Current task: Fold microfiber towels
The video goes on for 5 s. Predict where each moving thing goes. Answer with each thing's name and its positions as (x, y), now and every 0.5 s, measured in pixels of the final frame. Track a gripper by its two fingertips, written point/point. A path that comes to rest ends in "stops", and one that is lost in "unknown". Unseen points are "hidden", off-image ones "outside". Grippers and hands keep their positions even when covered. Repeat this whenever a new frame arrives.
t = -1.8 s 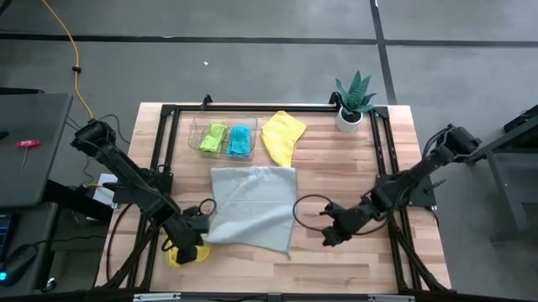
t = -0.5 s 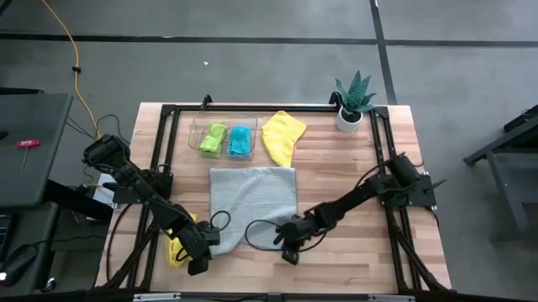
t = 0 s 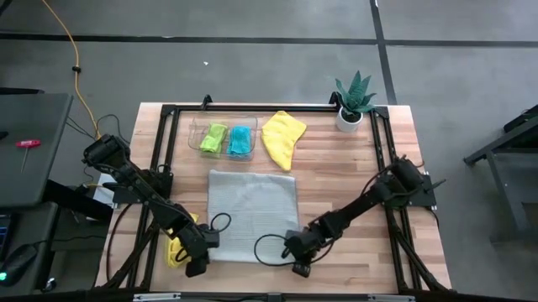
light blue-grey towel: (253, 218) (256, 222) (259, 226) (262, 229) (263, 229) (263, 229) (263, 230) (262, 233) stops
robot's left gripper: (208, 264)/(208, 264) (212, 267)/(212, 267) (209, 268)/(208, 273) (221, 234)/(219, 242) (226, 205)/(228, 212) (232, 206)/(235, 212) (235, 211)/(238, 218) stops
robot's right gripper: (299, 263)/(299, 263) (309, 269)/(309, 269) (312, 271)/(312, 271) (318, 249)/(318, 249) (320, 210)/(320, 210) (311, 191)/(311, 191) (295, 192)/(295, 192) (285, 221)/(285, 221) (310, 232)/(310, 232) (297, 223)/(297, 222) (290, 223)/(292, 214)

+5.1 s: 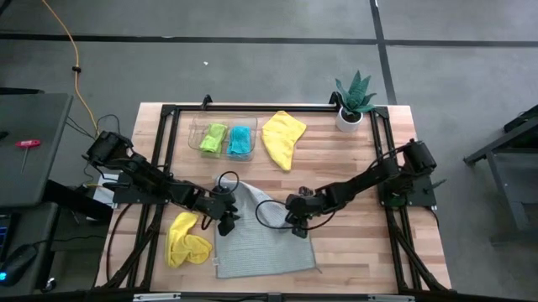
light blue-grey towel: (261, 234) (261, 233) (262, 231) (264, 228) (264, 228) (265, 227) (267, 227) stops
robot's left gripper: (235, 212)/(237, 218) (235, 211)/(238, 218) (235, 211)/(238, 217) (242, 220)/(242, 228) (238, 212)/(239, 219) (231, 182)/(233, 189) (226, 189)/(227, 190) (228, 184)/(228, 184) (226, 185)/(226, 185) (223, 182)/(223, 182) (218, 168)/(222, 177)
robot's right gripper: (289, 222)/(291, 212) (288, 216)/(290, 210) (298, 194)/(298, 194) (309, 175)/(309, 175) (313, 189)/(316, 180) (303, 227)/(303, 220) (305, 241)/(305, 240) (314, 251)/(314, 251) (325, 242)/(325, 242) (321, 212)/(321, 212) (315, 199)/(317, 195)

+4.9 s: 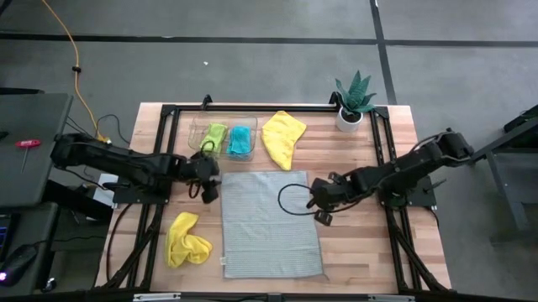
robot's left gripper: (219, 175)/(221, 182) (217, 170)/(223, 176) (219, 171)/(226, 173) (221, 172)/(221, 172) (221, 172)/(221, 172) (222, 172)/(222, 172) (222, 172)/(222, 172) (223, 169)/(223, 169) (223, 167)/(224, 168) (222, 171)/(229, 174) (225, 174)/(225, 174)
robot's right gripper: (316, 203)/(317, 201) (313, 186)/(316, 181) (313, 183)/(315, 178) (311, 171)/(315, 167) (305, 166)/(309, 165) (304, 170)/(308, 169) (302, 176)/(306, 175) (304, 171)/(304, 170) stops

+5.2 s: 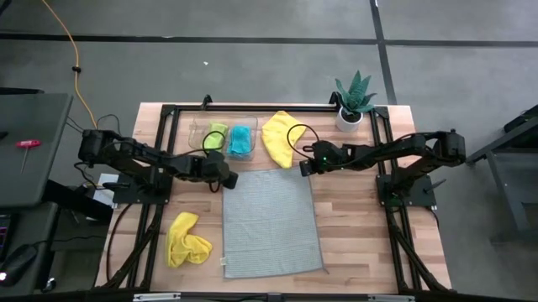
robot's left gripper: (224, 173)/(227, 174) (220, 170)/(228, 175) (225, 173)/(225, 174) (228, 171)/(228, 171) (230, 155)/(230, 155) (231, 153)/(231, 153) (226, 170)/(230, 176) (225, 171)/(230, 180) (231, 177)/(235, 185) (235, 175)/(241, 182) (240, 177)/(246, 182)
robot's right gripper: (302, 167)/(302, 167) (302, 167)/(302, 167) (303, 168)/(303, 168) (302, 166)/(302, 166) (303, 157)/(303, 157) (304, 161)/(304, 161) (304, 165)/(304, 165) (303, 197)/(303, 197) (303, 223)/(303, 223) stops

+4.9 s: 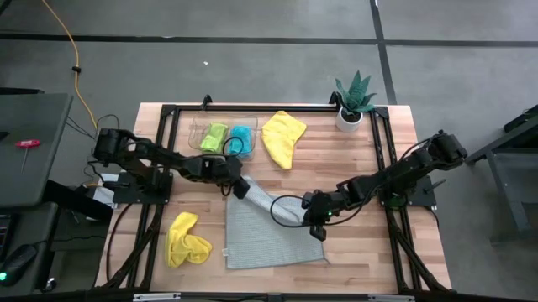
robot's left gripper: (240, 177)/(246, 183) (244, 177)/(245, 177) (241, 186)/(241, 186) (233, 202)/(233, 202) (231, 192)/(231, 192) (232, 186)/(232, 186) (234, 217)/(234, 217) (232, 236)/(232, 236) (231, 241)/(231, 241) (229, 247)/(228, 252) (228, 243)/(225, 254)
robot's right gripper: (304, 224)/(304, 224) (304, 225)/(304, 225) (302, 225)/(302, 225) (304, 207)/(304, 207) (313, 184)/(313, 184) (312, 181)/(312, 181) (313, 208)/(313, 208) (318, 229)/(318, 229) (316, 239)/(316, 239) (316, 246)/(319, 240) (316, 240)/(320, 230)

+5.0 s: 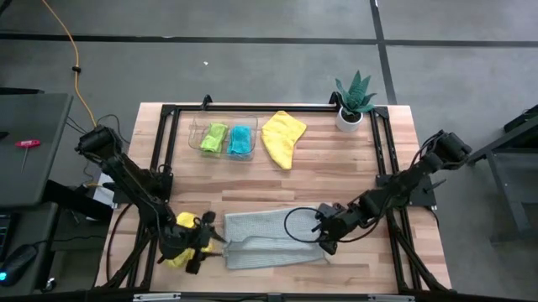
robot's left gripper: (228, 243)/(225, 254) (235, 235)/(235, 236) (233, 255)/(233, 255) (232, 275)/(232, 275) (224, 280)/(224, 280) (230, 229)/(230, 229) (226, 214)/(227, 217) (227, 213)/(227, 221) (230, 205)/(230, 206) stops
robot's right gripper: (316, 240)/(320, 230) (315, 236)/(319, 226) (315, 235)/(319, 225) (315, 234)/(318, 223) (316, 239)/(316, 227) (308, 208)/(315, 201) (306, 202)/(313, 195) (305, 202)/(313, 195) (306, 199)/(313, 192) (314, 211)/(318, 201) (317, 217)/(320, 207)

